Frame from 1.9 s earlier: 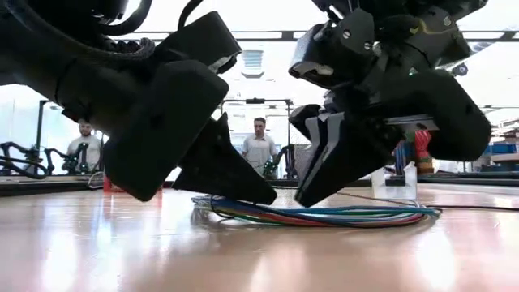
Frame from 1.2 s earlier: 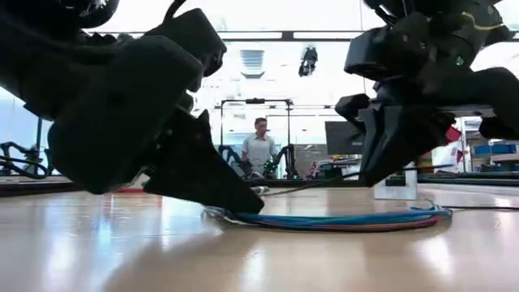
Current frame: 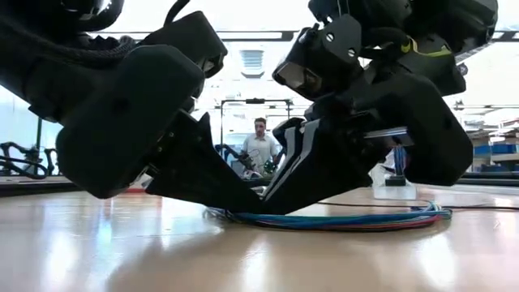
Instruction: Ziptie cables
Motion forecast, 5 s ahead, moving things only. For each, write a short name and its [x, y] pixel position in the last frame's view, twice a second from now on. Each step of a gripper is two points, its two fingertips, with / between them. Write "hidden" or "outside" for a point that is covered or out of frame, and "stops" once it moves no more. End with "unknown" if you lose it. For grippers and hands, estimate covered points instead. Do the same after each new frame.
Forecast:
multicolored cable bundle: [324, 217] [326, 216] [324, 216] [324, 216] [326, 213] [310, 213] [302, 213] [299, 212] [295, 211] stops
black zip tie: [304, 204] [304, 198] [298, 191] [298, 193] [316, 192] [271, 184] [252, 167] [249, 166] [245, 179] [242, 189] [247, 187]
left gripper: [261, 210]/[256, 207] [256, 209]/[252, 206] [256, 150]/[251, 168] [281, 195]/[263, 197] [214, 195]/[209, 194] [209, 182]/[205, 181] [187, 188]/[183, 187] [169, 195]/[164, 194] [159, 195]/[154, 194] stops
right gripper: [270, 213]/[262, 204] [308, 213]/[300, 205] [332, 168]/[312, 165] [281, 202]/[272, 195] [303, 213]/[294, 206] [283, 185]/[276, 178] [283, 154]/[278, 148] [282, 161]/[276, 155] [271, 197]/[265, 188] [265, 220]/[259, 211] [275, 196]/[270, 190]

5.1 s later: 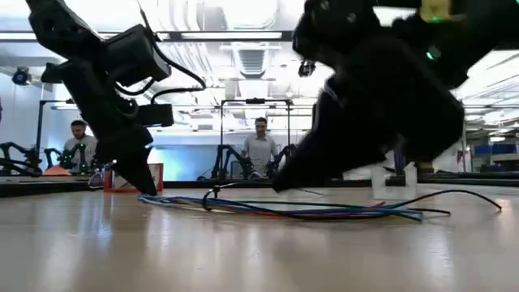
multicolored cable bundle: [295, 208] [295, 208] [290, 208] [284, 207] [284, 205] [281, 205] [278, 205] [284, 205] [291, 206] stops
left gripper: [157, 195]/[152, 194] [157, 181]/[149, 181] [154, 187]/[143, 186] [154, 193]/[142, 191] [154, 192]/[145, 191] [155, 192]/[146, 191] [156, 192]/[147, 191] [156, 192]/[147, 191] [174, 170]/[162, 170] [187, 133]/[178, 138] [188, 145]/[182, 152]
right gripper: [277, 191]/[272, 186] [245, 200]/[239, 192] [238, 219]/[233, 211] [246, 218]/[241, 211] [266, 214]/[260, 207] [277, 209]/[272, 202] [266, 214]/[260, 207] [294, 218]/[284, 210] [287, 150]/[278, 143] [253, 154]/[242, 149] [244, 183]/[233, 178]

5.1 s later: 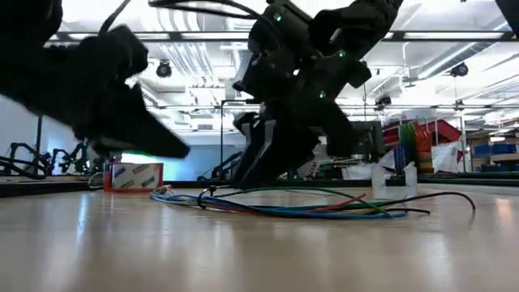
left gripper: [188, 150]/[182, 157] [202, 165]/[193, 171] [215, 180]/[205, 186] [219, 188]/[206, 194] [219, 191]/[208, 195] [222, 192]/[211, 195] [222, 191]/[212, 195] [221, 191]/[211, 195] [215, 193]/[206, 196] [213, 195]/[205, 198] [216, 192]/[209, 194]
right gripper: [243, 189]/[233, 184] [244, 193]/[234, 187] [244, 196]/[236, 191] [245, 197]/[235, 191] [246, 197]/[233, 191] [242, 194]/[227, 188] [235, 192]/[224, 187] [227, 191]/[219, 184] [221, 186]/[211, 180] [223, 184]/[212, 179] [230, 185]/[220, 180]

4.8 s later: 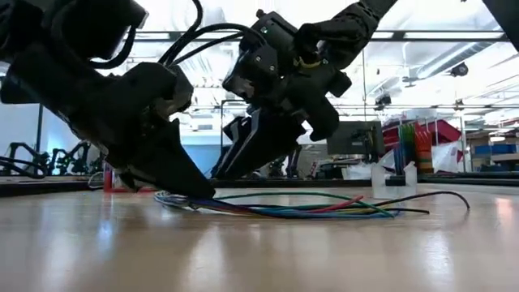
multicolored cable bundle: [291, 206] [293, 205] [292, 206] [289, 207] [286, 207] [284, 208] stops
black zip tie: [238, 185] [241, 184] [243, 187] [246, 190] stops
left gripper: [213, 195]/[206, 197] [220, 188]/[214, 190] [217, 191]/[211, 194] [213, 195]/[206, 197] [207, 198]/[201, 200] [202, 201]/[196, 203] [197, 204]/[191, 205] stops
right gripper: [225, 181]/[213, 177] [239, 190]/[230, 186] [242, 194]/[232, 189] [243, 196]/[230, 191] [245, 198]/[235, 193] [248, 200]/[241, 194] [248, 197]/[240, 192] [236, 195]/[227, 191] [217, 195]/[207, 191] [205, 202]/[198, 197] [203, 200]/[196, 195]

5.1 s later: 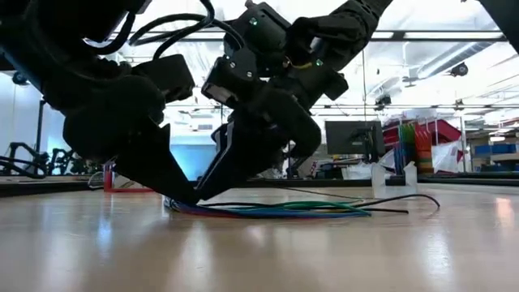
multicolored cable bundle: [280, 208] [280, 208] [280, 208] [277, 208] [277, 208] [277, 208] [277, 208] [277, 208] [276, 208] [266, 208] [266, 208]
black zip tie: [249, 190] [249, 190] [254, 191] [251, 190] [245, 188] [243, 188] [243, 188] [243, 188] [246, 190] [232, 190] [232, 190]
left gripper: [198, 202]/[192, 204] [198, 202]/[192, 204] [199, 203]/[193, 204] [194, 203]/[188, 204] [193, 203]/[187, 205] [193, 204]/[187, 205] [193, 204]/[187, 205] [193, 204]/[187, 205] [192, 204]/[187, 205] [179, 175]/[174, 177] [165, 174]/[159, 178]
right gripper: [203, 200]/[195, 194] [206, 203]/[199, 198] [214, 206]/[207, 201] [227, 206]/[220, 200] [203, 193]/[195, 187] [200, 202]/[193, 196] [198, 202]/[192, 196] [196, 198]/[189, 192] [220, 203]/[214, 198] [239, 207]/[232, 200] [212, 195]/[205, 188]

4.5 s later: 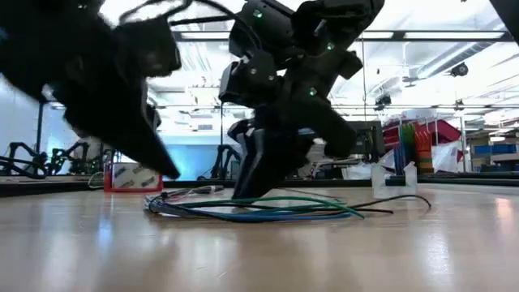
black zip tie: [232, 190] [232, 190] [232, 190] [242, 191] [247, 191] [247, 191] [250, 190] [251, 189] [252, 190] [257, 195] [259, 195]
left gripper: [179, 174]/[174, 177] [165, 174]/[159, 178] [151, 174]/[144, 178] [146, 196]/[141, 194] [167, 194]/[164, 189] [180, 198]/[177, 192] [180, 201]/[177, 196] stops
right gripper: [239, 207]/[232, 200] [212, 194]/[204, 188] [184, 182]/[177, 175] [183, 201]/[175, 194] [184, 203]/[176, 197] [185, 203]/[177, 198] [188, 206]/[181, 200] [199, 204]/[192, 198] [206, 203]/[197, 195] [194, 206]/[186, 199] [193, 205]/[185, 199]

